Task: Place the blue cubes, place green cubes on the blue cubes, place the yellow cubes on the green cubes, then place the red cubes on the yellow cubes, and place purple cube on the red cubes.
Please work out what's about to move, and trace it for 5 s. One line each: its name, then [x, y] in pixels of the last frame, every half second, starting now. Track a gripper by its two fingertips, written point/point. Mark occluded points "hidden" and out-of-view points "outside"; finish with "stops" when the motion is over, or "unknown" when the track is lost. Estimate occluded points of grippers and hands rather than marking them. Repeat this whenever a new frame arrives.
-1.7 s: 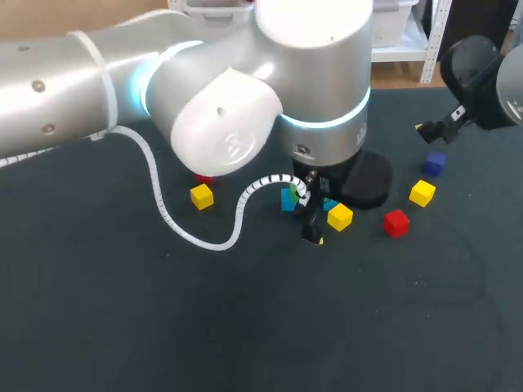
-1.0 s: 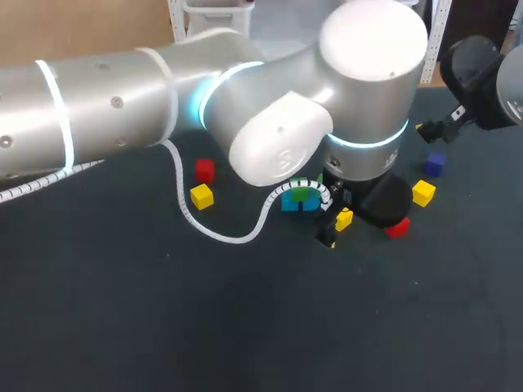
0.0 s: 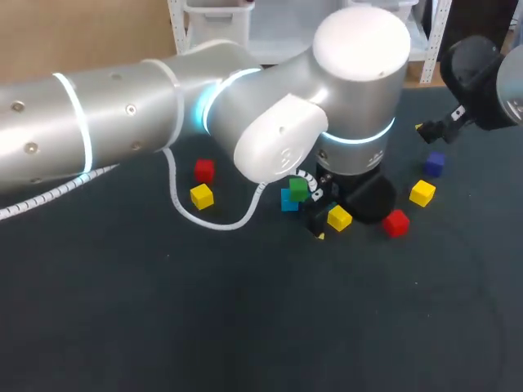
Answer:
yellow cube: [339, 218] [336, 219] [331, 210] [325, 193] [320, 179] [318, 177] [315, 175] [315, 175] [313, 176] stops
robot's left gripper: [359, 204]/[323, 233] [354, 208]/[328, 228] [343, 213]/[332, 222] [332, 203]/[325, 215] [322, 158]/[322, 172] [319, 167]/[320, 182] [318, 163]/[318, 177] [319, 163]/[319, 177] [317, 163]/[317, 177] [315, 166]/[315, 179] [315, 164]/[315, 182]

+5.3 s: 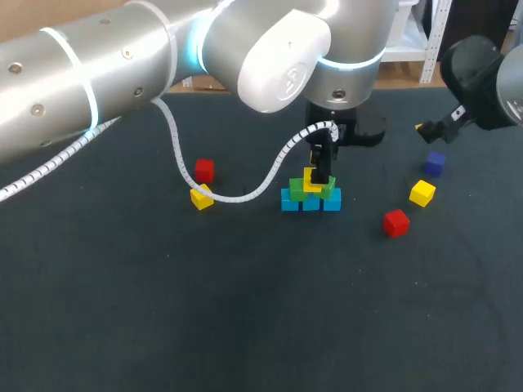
robot's left gripper: [317, 163]/[317, 182] [325, 159]/[321, 199] [329, 167]/[325, 206] [326, 168]/[323, 207] [327, 169]/[323, 207] [326, 176]/[324, 201] [325, 180]/[324, 196] [325, 179]/[324, 195] [324, 180]/[323, 193] [324, 179]/[323, 194] [332, 160]/[334, 195]

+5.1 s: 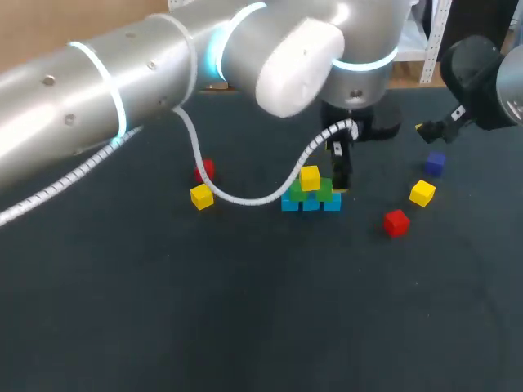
yellow cube: [310, 178] [310, 178] [310, 178] [309, 178] [309, 176] [311, 175] [312, 176] [313, 175] [316, 175] [319, 177] [327, 179]
robot's left gripper: [333, 152]/[338, 191] [317, 133]/[323, 174] [308, 144]/[313, 185] [310, 147]/[314, 188] [310, 163]/[312, 177] [313, 161]/[314, 174] [312, 164]/[313, 177] [314, 162]/[315, 176] [314, 163]/[315, 176] [319, 163]/[320, 177] [328, 166]/[329, 179]

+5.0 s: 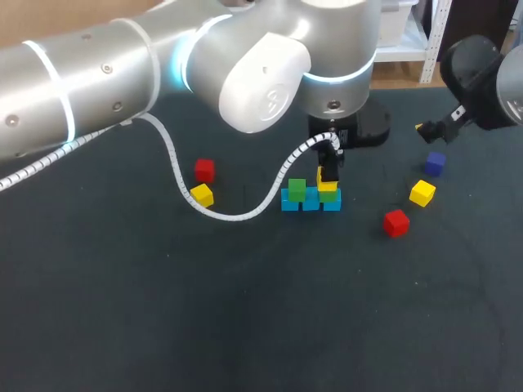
robot's left gripper: [328, 166]/[329, 179] [328, 157]/[330, 188] [325, 161]/[328, 201] [328, 167]/[330, 205] [328, 172]/[329, 195] [326, 177]/[326, 192] [325, 177]/[326, 190] [326, 180]/[327, 193] [326, 178]/[326, 191] [324, 179]/[325, 192] [323, 177]/[324, 197]

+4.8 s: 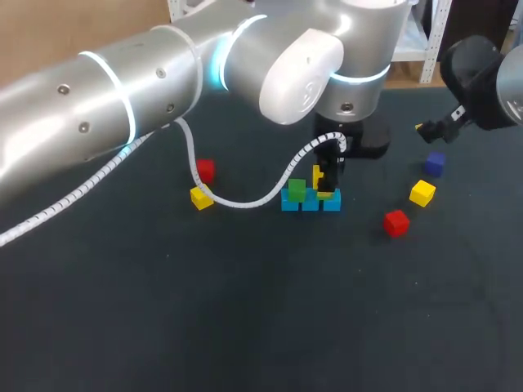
yellow cube: [323, 177] [323, 176] [323, 176] [322, 176] [321, 175] [317, 172] [314, 175] stops
robot's left gripper: [323, 179]/[324, 192] [324, 166]/[325, 201] [315, 148]/[319, 185] [318, 153]/[321, 186] [319, 163]/[320, 176] [316, 161]/[318, 174] [311, 165]/[312, 178] [310, 166]/[312, 179] [310, 167]/[311, 180] [309, 154]/[314, 191] [273, 123]/[286, 162]

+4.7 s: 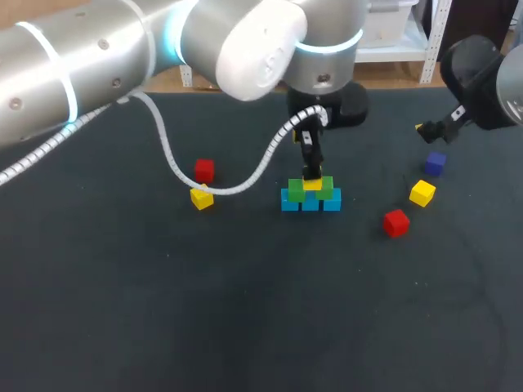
yellow cube: [202, 197] [202, 197] [202, 197] [202, 197] [202, 197] [203, 197] [210, 182] [232, 163] [264, 160] [284, 167] [290, 172]
robot's left gripper: [301, 140]/[309, 179] [251, 126]/[266, 165] [210, 137]/[236, 173] [183, 169]/[209, 202] [183, 176]/[204, 206] [193, 185]/[206, 206] [201, 179]/[206, 189] [222, 144]/[223, 157] [263, 148]/[263, 161] [281, 152]/[282, 165] [286, 159]/[287, 172]

